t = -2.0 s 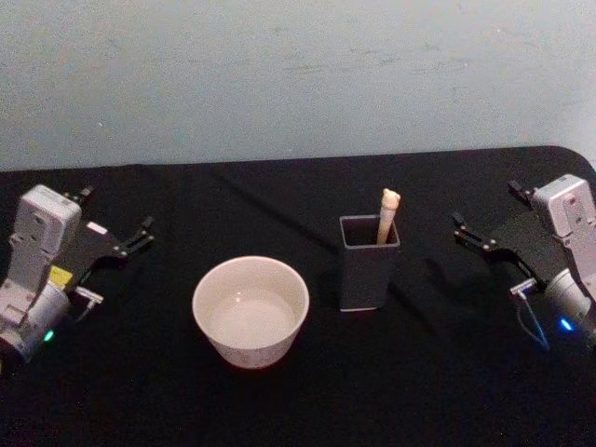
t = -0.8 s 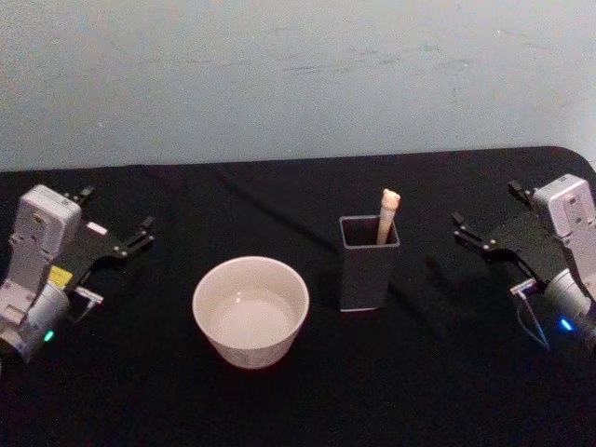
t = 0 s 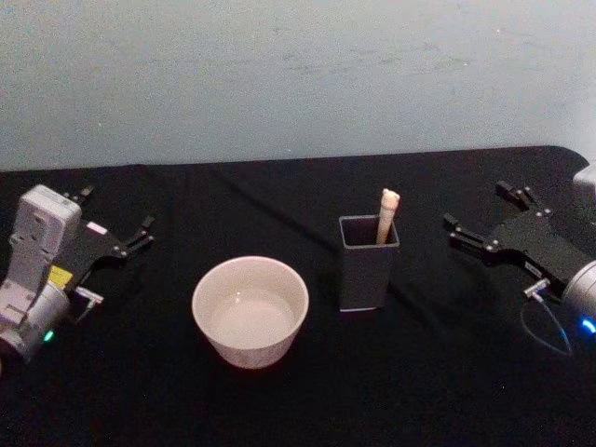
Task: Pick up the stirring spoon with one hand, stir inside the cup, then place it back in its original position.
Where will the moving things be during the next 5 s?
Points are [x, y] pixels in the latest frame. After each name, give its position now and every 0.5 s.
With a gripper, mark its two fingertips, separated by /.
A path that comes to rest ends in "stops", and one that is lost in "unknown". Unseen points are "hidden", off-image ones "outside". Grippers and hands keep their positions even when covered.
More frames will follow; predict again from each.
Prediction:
metal spoon with beige handle: [381, 245] [381, 245] [381, 245] [381, 245] [381, 245] [381, 245] [381, 245] [381, 245] [383, 233] [384, 213] [379, 194]
robot's right gripper: [451, 218]/[502, 187] [413, 216]/[460, 184] [383, 218]/[427, 188] [369, 215]/[412, 186] [369, 214]/[412, 185] [370, 213]/[411, 186] [379, 206]/[401, 192] [387, 203]/[396, 196] [387, 203]/[396, 196] [391, 185]/[401, 179] [406, 137]/[416, 132]

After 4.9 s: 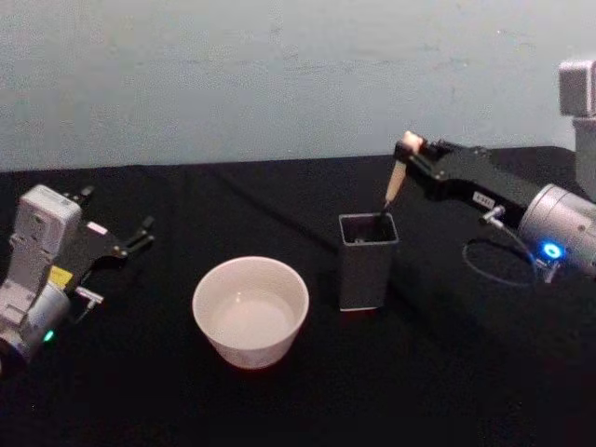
metal spoon with beige handle: [385, 197] [358, 181] [323, 183] [290, 240] [263, 274] [242, 274] [255, 275] [278, 277] [275, 277] [255, 277] [248, 262]
robot's right gripper: [404, 146]/[414, 141] [401, 95]/[412, 91] [344, 127]/[354, 123] [299, 191]/[308, 183] [268, 225]/[277, 217] [241, 235]/[250, 226] [245, 207]/[255, 199] [283, 214]/[292, 206] [277, 257]/[286, 248] [242, 254]/[251, 245] [242, 216]/[252, 209]

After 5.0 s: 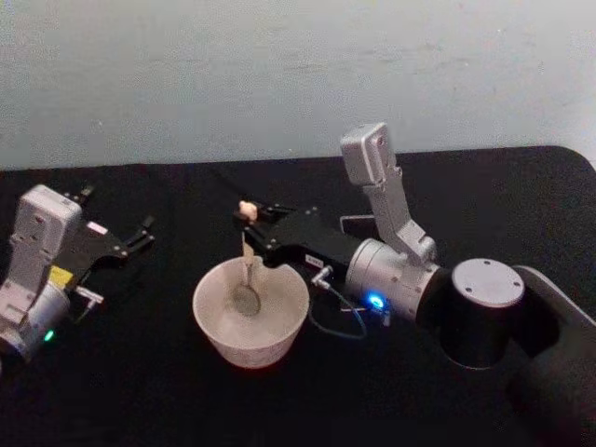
metal spoon with beige handle: [248, 262] [274, 267] [270, 285] [243, 286] [247, 256] [278, 256] [274, 283] [244, 285] [252, 261] [278, 265] [263, 280]
robot's right gripper: [242, 216]/[252, 209] [272, 211]/[282, 203] [274, 244]/[284, 235] [235, 247]/[244, 239] [239, 205]/[249, 199] [277, 200]/[287, 193] [273, 238]/[283, 230] [235, 242]/[244, 233] [243, 210]/[253, 203] [275, 211]/[285, 204] [268, 250]/[277, 241]

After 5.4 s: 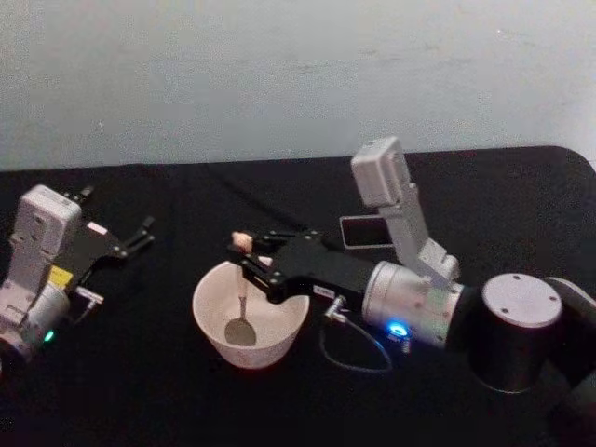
metal spoon with beige handle: [242, 293] [257, 275] [272, 257] [276, 277] [278, 261] [303, 211] [354, 162] [386, 162] [390, 187] [381, 212] [375, 230]
robot's right gripper: [237, 248]/[246, 239] [226, 221]/[236, 213] [263, 203]/[273, 196] [274, 237]/[283, 229] [275, 213]/[285, 207] [308, 156]/[318, 152] [377, 95]/[387, 95] [420, 100]/[430, 99] [406, 136]/[416, 133] [390, 164]/[400, 161] [383, 188]/[393, 185]

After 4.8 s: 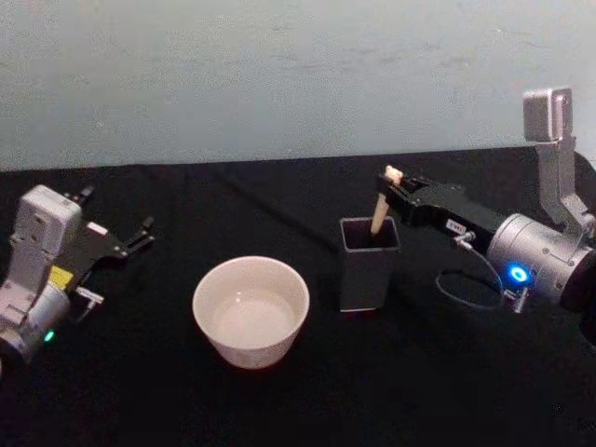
metal spoon with beige handle: [375, 227] [374, 234] [373, 241] [372, 245] stops
robot's right gripper: [385, 180]/[395, 177] [383, 196]/[392, 193] [381, 205]/[391, 202] [382, 205]/[392, 202] [381, 205]/[392, 201] [369, 207]/[401, 197] [364, 209]/[407, 196] [402, 138]/[450, 133] [447, 206]/[500, 195] [442, 239]/[493, 225] [441, 239]/[493, 224]

